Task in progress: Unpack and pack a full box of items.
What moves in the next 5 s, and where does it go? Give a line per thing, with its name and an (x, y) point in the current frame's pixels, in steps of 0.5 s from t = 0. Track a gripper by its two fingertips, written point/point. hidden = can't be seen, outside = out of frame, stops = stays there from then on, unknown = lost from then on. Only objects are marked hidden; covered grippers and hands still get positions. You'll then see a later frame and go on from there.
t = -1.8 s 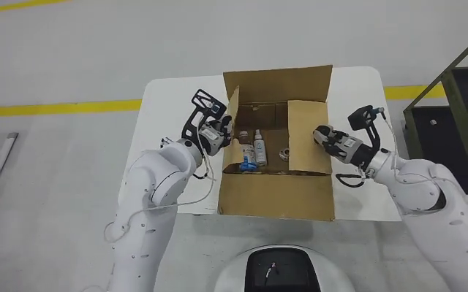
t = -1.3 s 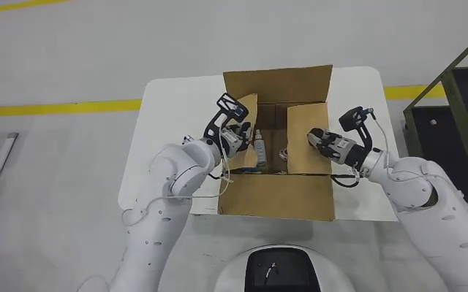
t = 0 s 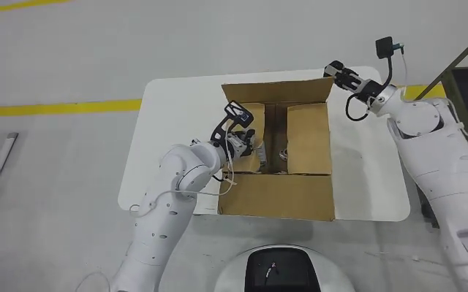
robot's left gripper: (254, 136)/(254, 136) (243, 127)/(260, 140) (213, 121)/(251, 145) (179, 132)/(221, 153) (187, 168)/(203, 180) (224, 191)/(224, 192) (225, 177)/(225, 177) (217, 149)/(218, 149) (219, 191)/(219, 191) (233, 200)/(233, 201) (235, 173)/(235, 174)
robot's right gripper: (324, 68)/(325, 68) (319, 82)/(319, 82) (301, 110)/(301, 110) (289, 130)/(289, 130) (286, 129)/(286, 129) (286, 129)/(286, 129) (287, 125)/(287, 125) (311, 94)/(311, 94) (309, 106)/(310, 105) (301, 115)/(301, 114) (310, 96)/(310, 96)

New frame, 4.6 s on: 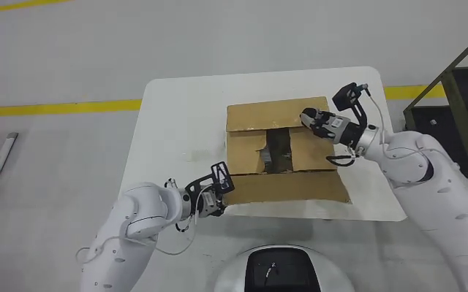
clear tape strip: (204, 154) hidden hidden hidden (208, 151) (212, 146) (215, 140) (216, 130) (219, 132) (221, 140) (222, 138)
robot's left gripper: (234, 197)/(234, 197) (237, 167)/(237, 167) (240, 151)/(240, 152) (200, 134)/(229, 154) (189, 141)/(225, 163) (194, 134)/(227, 158) (192, 124)/(229, 142) (182, 115)/(224, 128) (172, 118)/(213, 133) (193, 142)/(227, 164) (197, 129)/(234, 143)
robot's right gripper: (299, 116)/(299, 115) (314, 93)/(315, 93) (294, 123)/(294, 123) (286, 127)/(287, 127) (286, 128)/(287, 128) (286, 130)/(286, 130) (287, 129)/(287, 128) stops

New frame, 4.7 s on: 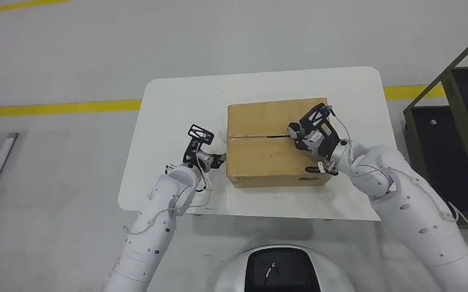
clear tape strip: (221, 141) (223, 137) (225, 132) (224, 131) (218, 144) (215, 148) (215, 149) (215, 148) (215, 143) (218, 137) (226, 129)
robot's left gripper: (195, 138)/(231, 155) (196, 126)/(233, 137) (194, 120)/(233, 131) (202, 102)/(243, 119) (174, 125)/(215, 150) (176, 128)/(215, 156) (192, 140)/(220, 171) (189, 123)/(219, 150) (186, 116)/(218, 142) (183, 103)/(217, 129) (190, 99)/(229, 125)

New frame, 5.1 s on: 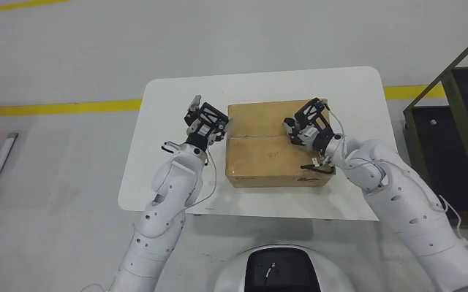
clear tape strip: (227, 127) (243, 123) (258, 121) (268, 122) (269, 121) (269, 120) (269, 120) (269, 120) (269, 120) (264, 112) (259, 103)
robot's left gripper: (193, 95)/(233, 122) (219, 76)/(256, 111) (257, 69)/(290, 112) (284, 70)/(313, 119) (221, 85)/(260, 123) (178, 106)/(221, 135) (178, 106)/(221, 135) (178, 106)/(221, 135) (178, 106)/(221, 135) (178, 108)/(221, 136) (186, 109)/(220, 132)
robot's right gripper: (283, 124)/(283, 124) (293, 115)/(293, 115) (346, 89)/(347, 89) (359, 96)/(373, 95) (351, 101)/(360, 106) (347, 89)/(337, 113) (310, 94)/(305, 128) (288, 99)/(288, 139) (285, 105)/(287, 120) (283, 101)/(283, 101) (258, 99)/(259, 99)

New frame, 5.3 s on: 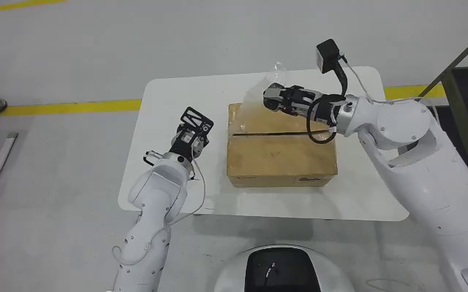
clear tape strip: (256, 97) (269, 115) (280, 127) (285, 131) (286, 133) stops
robot's left gripper: (200, 117)/(206, 120) (218, 118)/(218, 118) (234, 120)/(235, 120) (252, 129)/(252, 129) (258, 136)/(258, 137) (256, 138)/(256, 138) (253, 137)/(253, 138) (252, 133)/(255, 137) (235, 112)/(263, 151) (202, 106)/(238, 138) (194, 118)/(194, 118)
robot's right gripper: (263, 94)/(263, 94) (284, 115)/(284, 116) (303, 124)/(303, 124) (309, 129)/(309, 130) (308, 134)/(308, 134) (307, 138)/(307, 139) (306, 132)/(317, 138) (326, 120)/(343, 133) (363, 93)/(377, 117) (343, 104)/(345, 105) (297, 120)/(297, 120)

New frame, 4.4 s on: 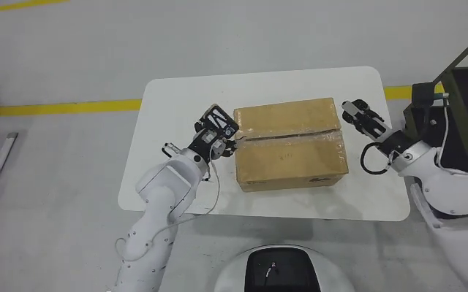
brown cardboard box: (289, 145) (289, 145) (289, 145) (289, 145) (289, 145) (289, 145) (289, 145) (289, 145) (289, 145) (289, 145) (278, 146)
clear tape strip: (287, 136) (287, 136) (287, 136) (287, 136) (287, 136) (287, 136) (287, 136) (287, 136) (287, 136) (287, 136) (278, 136)
robot's left gripper: (210, 105)/(247, 140) (193, 117)/(197, 120) (180, 111)/(207, 128) (168, 109)/(214, 136) stops
robot's right gripper: (342, 103)/(347, 107) (319, 114)/(319, 114) (251, 134)/(251, 133) (268, 132)/(269, 132) (289, 127)/(289, 127) (326, 119)/(326, 119) (361, 106)/(362, 106) (273, 124)/(273, 124) (312, 127)/(312, 127) (344, 119)/(344, 119) (368, 133)/(368, 133)

